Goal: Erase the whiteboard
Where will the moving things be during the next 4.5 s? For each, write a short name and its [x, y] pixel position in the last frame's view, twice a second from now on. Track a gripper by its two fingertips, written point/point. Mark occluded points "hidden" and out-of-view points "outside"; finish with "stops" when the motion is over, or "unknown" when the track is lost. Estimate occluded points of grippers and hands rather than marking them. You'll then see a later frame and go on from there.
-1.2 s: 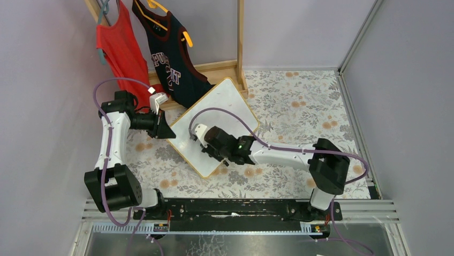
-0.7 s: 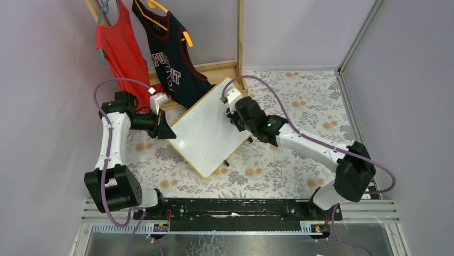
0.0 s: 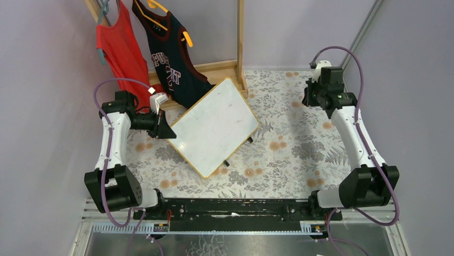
blue eraser: hidden hidden hidden [305, 129] [302, 136] [299, 143] [293, 141] stops
left gripper: [177, 136]/[175, 138] [176, 137]/[174, 139] [175, 138]/[173, 140] [176, 137]/[174, 139] [177, 135]/[175, 137] [177, 134]/[175, 136] [178, 133]/[175, 136] [179, 131]/[174, 135] [174, 121]/[167, 127] [166, 106]/[158, 116]
right gripper: [303, 104]/[309, 105] [308, 112]/[314, 114] [306, 121]/[311, 123] [302, 128]/[309, 131] [299, 134]/[307, 137] [296, 139]/[303, 142] [297, 137]/[306, 140] [298, 137]/[307, 140] [298, 135]/[304, 127] [299, 130]/[300, 108]

